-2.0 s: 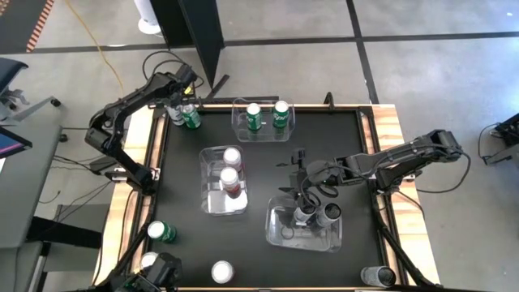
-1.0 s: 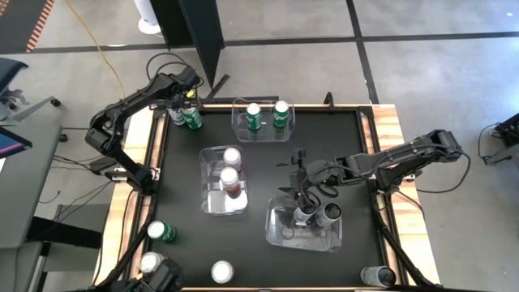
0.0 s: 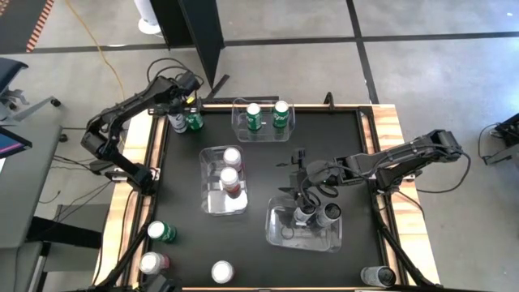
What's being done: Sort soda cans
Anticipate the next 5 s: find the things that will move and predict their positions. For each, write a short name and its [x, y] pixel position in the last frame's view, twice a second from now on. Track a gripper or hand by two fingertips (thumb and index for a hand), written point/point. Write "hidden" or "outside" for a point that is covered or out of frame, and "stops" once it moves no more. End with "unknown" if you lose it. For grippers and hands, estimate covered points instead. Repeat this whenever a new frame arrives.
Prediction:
silver soda can: [177, 121] [178, 124] [183, 132] [191, 135] [201, 138] [208, 140] [218, 137] [227, 135] [240, 143] [254, 158] [268, 174]
left gripper: [169, 120]/[184, 117] [170, 122]/[185, 119] [175, 130]/[191, 126] [183, 134]/[199, 130] [194, 139]/[209, 133] [201, 143]/[215, 134] [211, 142]/[224, 131] [222, 141]/[232, 128] [234, 149]/[244, 135] [247, 164]/[257, 150] [260, 179]/[270, 165]
right gripper: [276, 165]/[278, 189] [276, 165]/[278, 189] [276, 165]/[278, 189] [276, 165]/[278, 189] [276, 165]/[278, 189] [277, 165]/[279, 188] [284, 160]/[285, 184] [292, 156]/[291, 180] [300, 152]/[298, 177] [309, 150]/[307, 173] [318, 147]/[315, 170]

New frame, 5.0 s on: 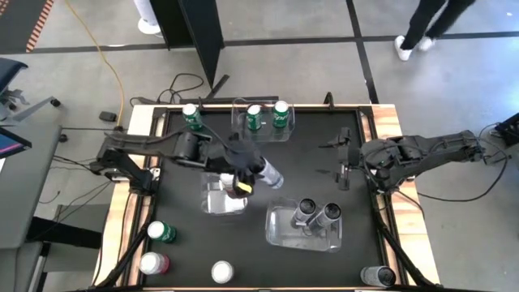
silver soda can: [268, 174] [278, 193] [281, 202] [283, 208] [284, 211] stops
left gripper: [260, 179]/[270, 165] [271, 198]/[281, 184] [275, 208]/[283, 193] [279, 215]/[286, 198] [282, 217]/[287, 200] [281, 218]/[285, 200] [281, 221]/[285, 197] [279, 222]/[285, 196] [278, 222]/[284, 196] [259, 201]/[269, 179] [213, 147]/[232, 136]

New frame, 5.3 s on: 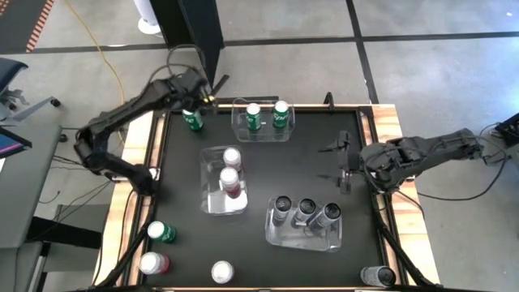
green soda can: [192, 117] [192, 117] [192, 117] [194, 117] [195, 118] [208, 109] [233, 104] [259, 111] [264, 116] [265, 121] [266, 123]
left gripper: [186, 115]/[209, 111] [180, 114]/[205, 111] [180, 117]/[204, 114] [184, 117]/[204, 115] [187, 118]/[204, 115] [201, 111]/[217, 106] [226, 108]/[241, 100] [252, 117]/[266, 106] [259, 122]/[272, 111] [259, 127]/[272, 116] [260, 129]/[273, 118]
right gripper: [317, 152]/[315, 175] [307, 162]/[308, 187] [298, 168]/[301, 192] [298, 168]/[301, 192] [298, 168]/[301, 192] [297, 168]/[300, 192] [297, 168]/[299, 193] [299, 170]/[301, 193] stops

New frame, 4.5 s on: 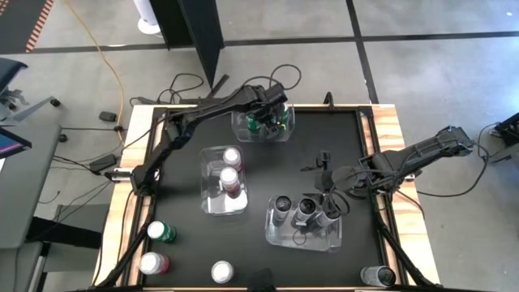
green soda can: [265, 121] [266, 123] [266, 125] [265, 126] [265, 128] [268, 131] stops
green soda can: [281, 116] [281, 117] [281, 117] [281, 119] [282, 122] [283, 125] stops
clear plastic bin: [263, 121] [263, 122] [263, 124] [264, 125] [264, 126] [264, 126] [264, 127] [265, 127] [266, 127] stops
left gripper: [259, 127]/[272, 116] [260, 129]/[273, 118] [260, 131]/[273, 119] [259, 131]/[273, 121] [259, 134]/[273, 123] [262, 137]/[275, 126] stops

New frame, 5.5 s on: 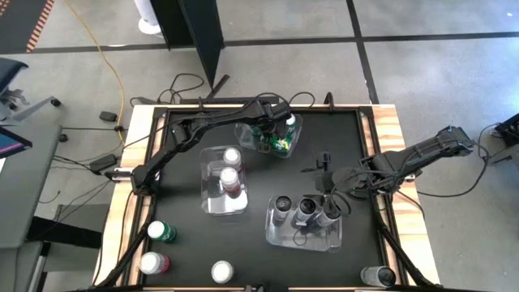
green soda can: [257, 124] [257, 124] [257, 124] [257, 124] [257, 125] [257, 128] [257, 130] [257, 131] [257, 130] [257, 130] [258, 135]

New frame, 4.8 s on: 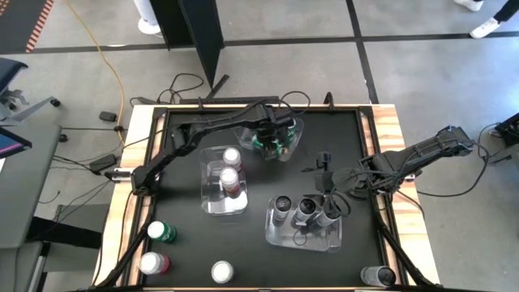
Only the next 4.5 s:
left gripper: [266, 144]/[281, 136] [266, 145]/[281, 138] [265, 144]/[281, 137] [265, 144]/[281, 137] [264, 143]/[281, 136] [264, 142]/[280, 136] [263, 141]/[279, 135] [259, 140]/[277, 135] [257, 140]/[275, 133] [258, 144]/[272, 128]
human hand: outside outside outside outside outside outside [497, 17]/[500, 24] [461, 9]/[454, 14] [448, 56]/[440, 61] [474, 109]/[465, 114]

